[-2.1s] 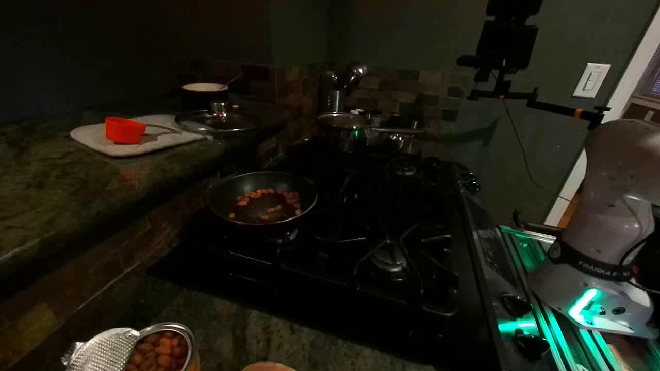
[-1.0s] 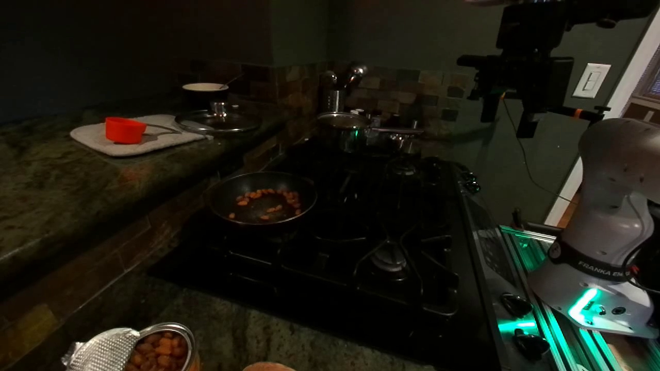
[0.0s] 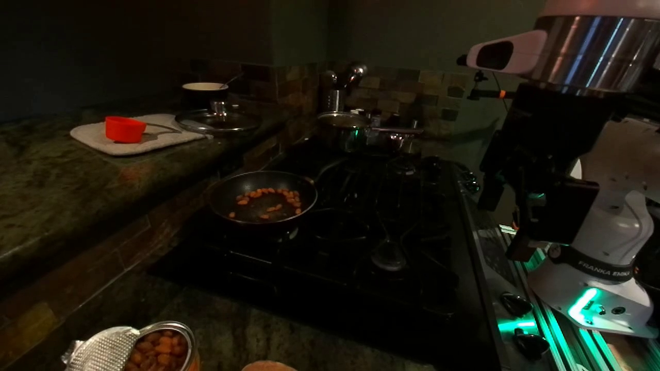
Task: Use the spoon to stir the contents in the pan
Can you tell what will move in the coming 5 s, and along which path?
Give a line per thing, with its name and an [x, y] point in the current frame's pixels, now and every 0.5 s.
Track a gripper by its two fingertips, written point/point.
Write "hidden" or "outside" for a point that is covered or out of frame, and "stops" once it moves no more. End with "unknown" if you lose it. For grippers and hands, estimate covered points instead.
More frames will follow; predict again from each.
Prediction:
gripper: [482, 210]/[510, 256] [480, 207]/[507, 251] [466, 246]/[496, 303] [429, 304]/outside [401, 344]/outside [363, 363]/outside outside outside [353, 358]/outside [361, 343]/outside [351, 345]/outside

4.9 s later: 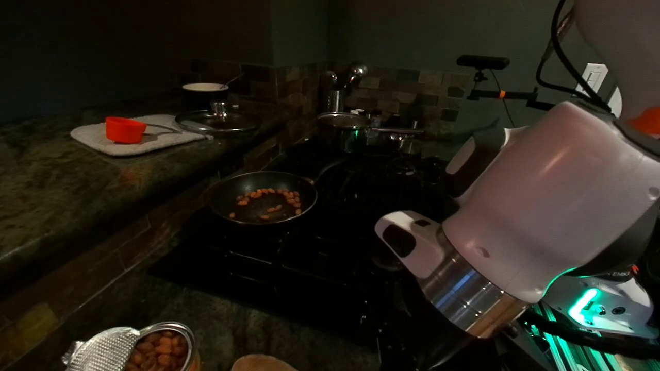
wooden spoon: [262, 364] [262, 364] [261, 365] [259, 367] [258, 369] [397, 369] [375, 306] [361, 269] [326, 190] [329, 172] [334, 176]
gripper: [355, 344]/outside [345, 341]/outside [344, 358]/outside outside outside outside [335, 290]/[335, 305] [339, 262]/[338, 276] [310, 184]/[307, 193] [313, 166]/[310, 174] [316, 172]/[313, 179]

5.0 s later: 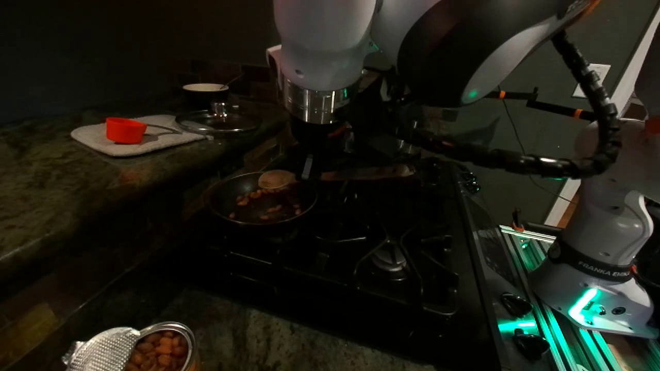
wooden spoon: [334, 176] [323, 182] [318, 188] [314, 193] [311, 199] [318, 197] [339, 185] [357, 176] [362, 180] [357, 189] [343, 199]
gripper: [316, 172]/[313, 179] [310, 177]/[308, 184] [304, 182]/[302, 189] [301, 187]/[298, 195] [297, 193]/[295, 201] [304, 194]/[302, 202] [322, 180]/[321, 188] [341, 174]/[341, 182] [346, 180]/[346, 187] [341, 188]/[341, 196] [326, 200]/[324, 208]

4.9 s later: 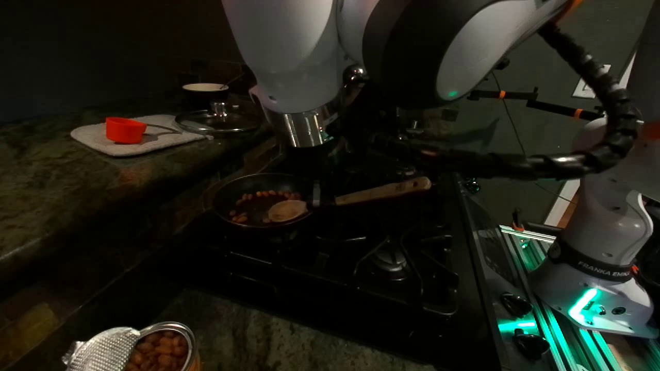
wooden spoon: [348, 198] [329, 203] [335, 198] [343, 193] [350, 190] [356, 195] [361, 200] [340, 212] [318, 220] [309, 218] [317, 213]
gripper: [330, 197]/[329, 205] [313, 199]/[310, 206] [310, 185]/[306, 192] [325, 184]/[321, 191] [339, 182]/[336, 190] [347, 189]/[345, 197] [346, 197]/[345, 206] [325, 208]/[323, 217] [306, 213]/[302, 222] [298, 204]/[293, 212] [301, 198]/[295, 204]

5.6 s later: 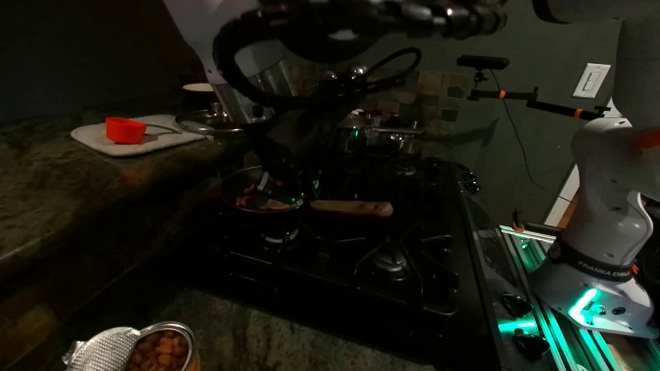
wooden spoon: [326, 207] [327, 203] [319, 190] [317, 191] [325, 202] [331, 209] [336, 214] [334, 216] [328, 216] [324, 261] [328, 315]
gripper: [313, 199]/[307, 206] [317, 200]/[311, 207] [302, 186]/[295, 191] [306, 193]/[298, 198] [315, 203]/[308, 209] [316, 208]/[309, 213] [319, 212]/[311, 218] [320, 216]/[313, 222] [298, 207]/[290, 213] [313, 251]/[309, 259] [307, 306]/[303, 316]

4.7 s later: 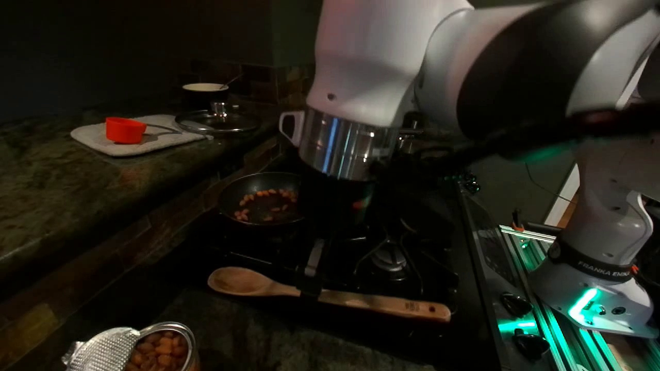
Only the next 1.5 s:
wooden spoon: [324, 296] [332, 331] [320, 344] [306, 355]
gripper: [311, 286]/[307, 296] [312, 319]/[307, 330] [316, 348]/[310, 361] [323, 280]/[301, 321]

